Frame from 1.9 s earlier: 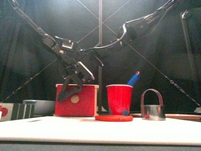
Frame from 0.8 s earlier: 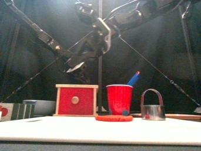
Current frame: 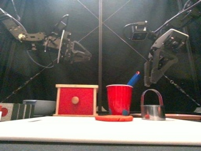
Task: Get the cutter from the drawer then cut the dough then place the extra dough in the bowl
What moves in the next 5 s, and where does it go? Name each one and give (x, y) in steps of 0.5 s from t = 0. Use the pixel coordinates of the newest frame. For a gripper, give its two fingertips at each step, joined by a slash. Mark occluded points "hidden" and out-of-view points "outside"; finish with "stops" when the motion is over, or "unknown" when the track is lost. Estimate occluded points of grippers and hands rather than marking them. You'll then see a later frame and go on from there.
round metal cutter with handle: (153, 107) (152, 107) (138, 97) (123, 93) (116, 97) (114, 100) (113, 103) stops
left gripper: (91, 55)/(90, 59) (90, 55)/(89, 59) (88, 57)/(87, 61) (86, 59)/(84, 64) (84, 61)/(82, 65) (82, 62)/(81, 66) (82, 62)/(80, 67) (84, 61)/(82, 66) (103, 58)/(101, 64) (106, 72)/(103, 78) (109, 86)/(105, 90)
right gripper: (153, 83)/(147, 86) (151, 92)/(147, 93) (137, 86)/(134, 85) (122, 82)/(120, 81) (115, 86)/(113, 84) (113, 88)/(111, 86) (112, 90)/(110, 88) (115, 90)/(111, 89) (117, 63)/(114, 61) (116, 77)/(115, 76) (117, 88)/(115, 87)

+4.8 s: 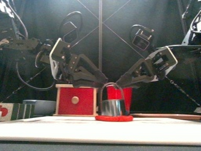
round metal cutter with handle: (113, 102) (113, 102) (112, 102) (112, 102) (112, 104) (112, 105) (112, 106) (111, 106) (114, 105) (117, 104) (119, 105)
flat red dough: (114, 118) (114, 118) (114, 118) (114, 118) (114, 118) (113, 119) (113, 119) (113, 119) (116, 119) (120, 117) (120, 119)
left gripper: (108, 81)/(104, 86) (110, 92)/(106, 96) (110, 96)/(105, 100) (110, 97)/(105, 100) (110, 100)/(105, 102) (110, 102)/(106, 104) (111, 103)/(106, 105) (111, 104)/(107, 105) (115, 102)/(109, 104) (120, 96)/(112, 100) (116, 83)/(111, 89)
right gripper: (116, 85)/(115, 84) (118, 93)/(115, 91) (118, 97)/(115, 95) (117, 97)/(114, 95) (116, 100)/(113, 98) (116, 103)/(114, 101) (116, 105)/(114, 103) (115, 105)/(113, 103) (118, 104)/(115, 102) (120, 102)/(118, 99) (115, 100)/(113, 98)

